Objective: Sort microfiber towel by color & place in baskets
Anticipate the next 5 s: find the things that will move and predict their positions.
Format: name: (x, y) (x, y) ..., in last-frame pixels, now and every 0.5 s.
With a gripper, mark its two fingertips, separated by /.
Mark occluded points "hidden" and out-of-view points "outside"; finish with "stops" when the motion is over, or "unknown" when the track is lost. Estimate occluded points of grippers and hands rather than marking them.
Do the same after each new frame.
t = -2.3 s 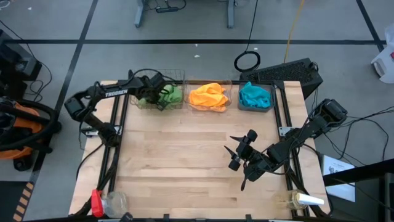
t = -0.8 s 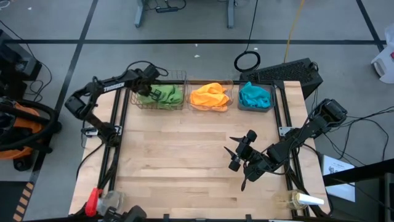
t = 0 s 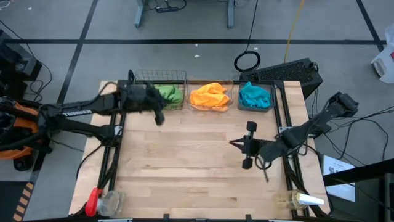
robot's left gripper: (172, 100)/(172, 101) (180, 135)/(180, 135) (173, 140)/(173, 140) (171, 140)/(171, 140) (167, 139)/(167, 139) (165, 139)/(165, 139) (163, 139)/(163, 139) (159, 136)/(159, 136) (155, 134)/(155, 134) stops
robot's right gripper: (230, 142)/(230, 142) (236, 154)/(236, 154) (239, 155)/(239, 155) (240, 158)/(240, 158) (242, 160)/(242, 160) (249, 157)/(249, 157) (251, 149)/(251, 149) (251, 143)/(251, 143) (250, 143)/(250, 143) (249, 136)/(249, 136) (249, 136)/(249, 136)

